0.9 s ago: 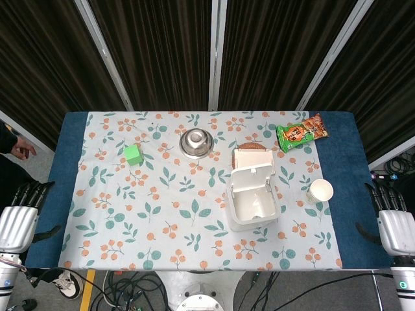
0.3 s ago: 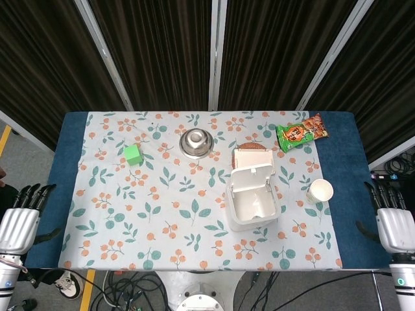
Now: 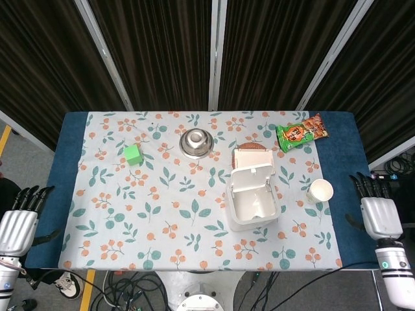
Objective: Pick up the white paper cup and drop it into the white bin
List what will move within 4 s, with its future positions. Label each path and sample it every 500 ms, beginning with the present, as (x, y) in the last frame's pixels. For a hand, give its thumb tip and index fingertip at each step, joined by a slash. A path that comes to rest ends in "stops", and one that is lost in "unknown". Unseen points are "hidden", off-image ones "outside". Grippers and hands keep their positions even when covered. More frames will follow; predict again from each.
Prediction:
white paper cup: (320, 191) (320, 191) (320, 191) (326, 189) (314, 191) (279, 195) (250, 201) (242, 208) (241, 209)
right robot hand: (346, 215)/(350, 176) (318, 205)/(314, 169) (310, 201)/(306, 170) (316, 195)/(311, 173) (305, 197)/(297, 177) (274, 204)/(260, 179) (258, 210)/(240, 177) (297, 214)/(288, 175) (338, 215)/(340, 174)

